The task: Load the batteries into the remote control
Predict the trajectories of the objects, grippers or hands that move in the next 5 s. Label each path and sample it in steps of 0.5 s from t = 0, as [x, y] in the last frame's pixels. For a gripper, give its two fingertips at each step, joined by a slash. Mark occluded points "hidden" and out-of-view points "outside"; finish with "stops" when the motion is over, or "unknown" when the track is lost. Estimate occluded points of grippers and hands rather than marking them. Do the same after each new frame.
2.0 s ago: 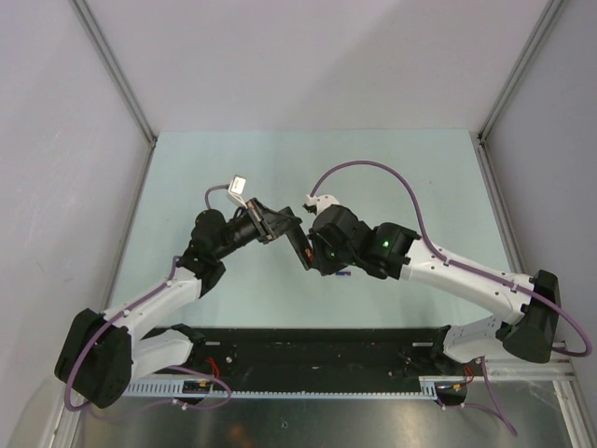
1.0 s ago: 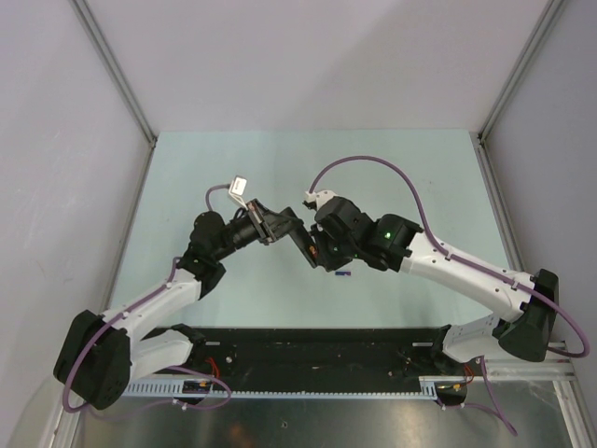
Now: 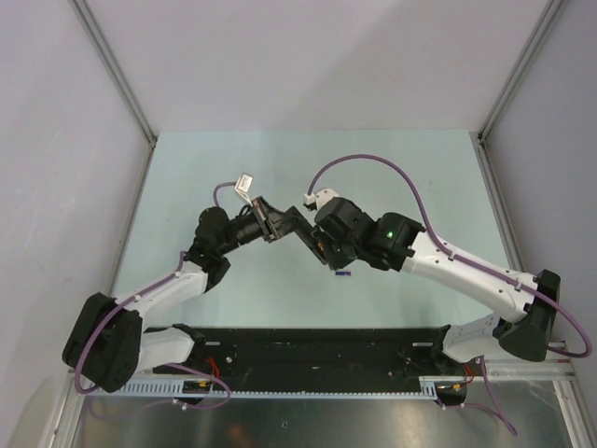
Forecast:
black remote control: [308, 235] [307, 231] [307, 231] [307, 232] [299, 239] [294, 245] [293, 248] [293, 250] [296, 243] [299, 234] [299, 234]
red-orange battery: [321, 248] [321, 243] [322, 243] [322, 246] hidden hidden hidden [348, 240] hidden hidden [348, 240]
robot's left gripper: [306, 221]/[307, 221] [308, 216]/[309, 216] [305, 216]/[306, 215] [306, 218]/[306, 217] [294, 221]/[295, 220] [290, 230]/[291, 230] [290, 231]/[290, 231] [290, 234]/[290, 234] [293, 229]/[293, 229] [297, 218]/[298, 218] [297, 216]/[298, 216]
robot's right gripper: [330, 255]/[330, 254] [329, 250]/[329, 250] [329, 247]/[329, 247] [329, 254]/[329, 254] [360, 238]/[360, 238] [350, 245]/[350, 245] [346, 245]/[353, 243] [333, 230]/[349, 227] [317, 228]/[338, 228] [305, 245]/[313, 243] [298, 250]/[300, 250]

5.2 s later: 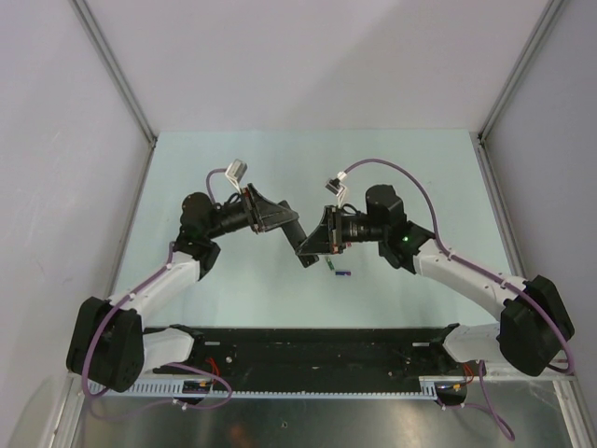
black remote control: [298, 233] [296, 231] [296, 226] [294, 225] [289, 233] [285, 240] [281, 246] [279, 246] stops
robot's left gripper: [297, 215]/[298, 213] [301, 218]/[303, 215] [302, 221]/[303, 219] [302, 219]/[302, 218] [299, 216]/[299, 216] [289, 219]/[289, 218] [286, 240]/[286, 240] [285, 242]/[285, 241] stops
robot's right gripper: [297, 251]/[297, 251] [295, 248]/[296, 248] [293, 243]/[293, 243] [293, 242]/[293, 242] [294, 244]/[302, 246] [322, 234]/[345, 231] [345, 265]/[362, 261] [352, 250]/[360, 250] [340, 246]/[350, 244] [326, 260]/[338, 256] [328, 262]/[335, 259]

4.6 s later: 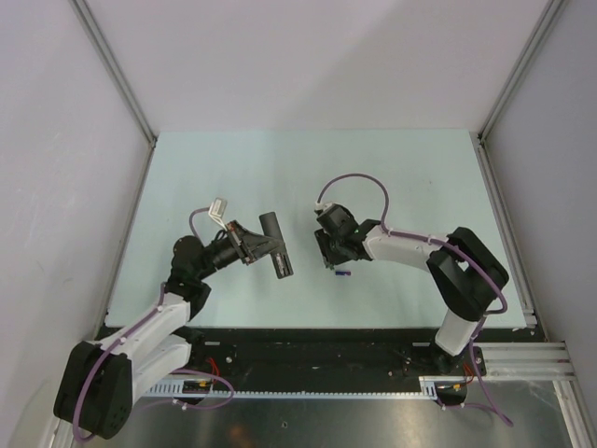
green battery: [329, 262] [329, 262] hidden [323, 249] [326, 237] [326, 237] hidden hidden [326, 237] stops
robot's right gripper: [326, 262]/[337, 257] [329, 263]/[336, 260] [332, 264]/[332, 264] [320, 242]/[320, 242] [330, 239]/[330, 239] [328, 236]/[331, 240] [326, 235]/[333, 244] [323, 235]/[336, 241] [350, 249]/[350, 249] [329, 235]/[342, 233] [317, 229]/[328, 228]

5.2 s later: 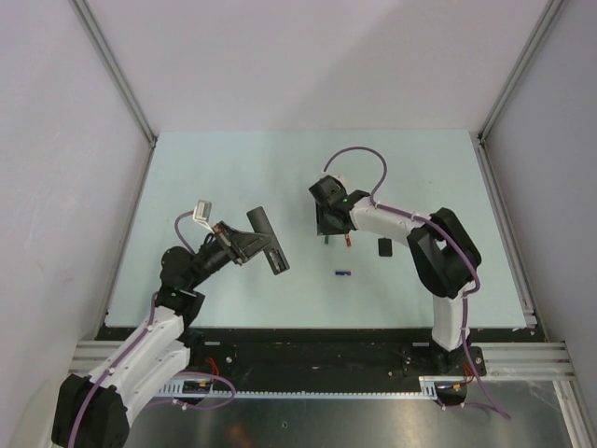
robot's left gripper: [274, 234]/[274, 234] [274, 234]/[274, 234] [274, 236]/[274, 236] [278, 242]/[279, 242] stops
robot's right gripper: [323, 232]/[334, 231] [326, 235]/[332, 235] [327, 239]/[327, 239] [319, 243]/[319, 243] [319, 244]/[321, 241] [317, 246]/[323, 237] [322, 225]/[332, 217] [339, 224]/[373, 223] [318, 231]/[347, 239] [311, 228]/[335, 242] [312, 233]/[334, 244]

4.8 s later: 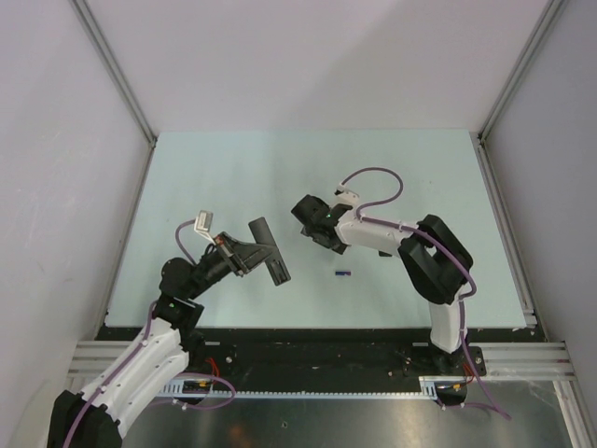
robot's right gripper: [314, 232]/[337, 243] [313, 234]/[334, 244] [315, 235]/[334, 243] [315, 237]/[333, 245] [320, 241]/[330, 245] [319, 242]/[337, 247] [310, 229]/[330, 232] [319, 221]/[329, 221] [330, 224]/[330, 224] [322, 230]/[322, 230] [320, 234]/[320, 234]

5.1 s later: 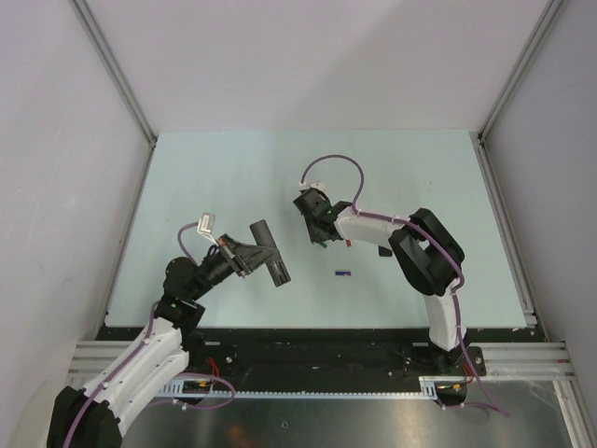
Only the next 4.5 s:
robot's right gripper: [320, 236]/[320, 236] [316, 225]/[329, 224] [304, 245]/[317, 241] [315, 247]/[322, 244] [313, 252]/[313, 252] [316, 247]/[316, 247] [314, 252]/[314, 250] [312, 254]/[313, 245] [302, 241]/[317, 213] [297, 197]/[326, 192]

